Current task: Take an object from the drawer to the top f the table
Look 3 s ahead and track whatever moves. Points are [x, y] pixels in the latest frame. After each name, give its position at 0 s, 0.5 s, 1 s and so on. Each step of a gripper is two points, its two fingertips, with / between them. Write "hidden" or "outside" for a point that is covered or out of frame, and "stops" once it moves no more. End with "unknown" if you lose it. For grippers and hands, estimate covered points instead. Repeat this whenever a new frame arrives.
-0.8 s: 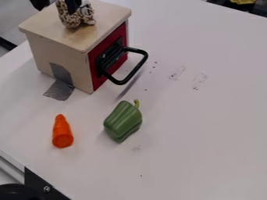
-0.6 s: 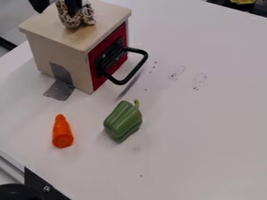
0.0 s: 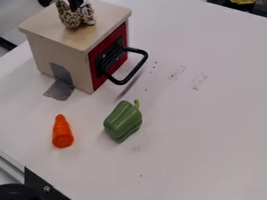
leopard plush toy: [75, 14] [75, 14] [73, 16] [96, 7] [120, 13] [139, 26] [157, 38]
black robot gripper: [44, 6]/[74, 11] [49, 14]/[76, 21] [55, 23]/[74, 29] [84, 16]/[98, 19] [111, 19]/[128, 22] [133, 27]/[155, 31] [156, 35]/[181, 40]

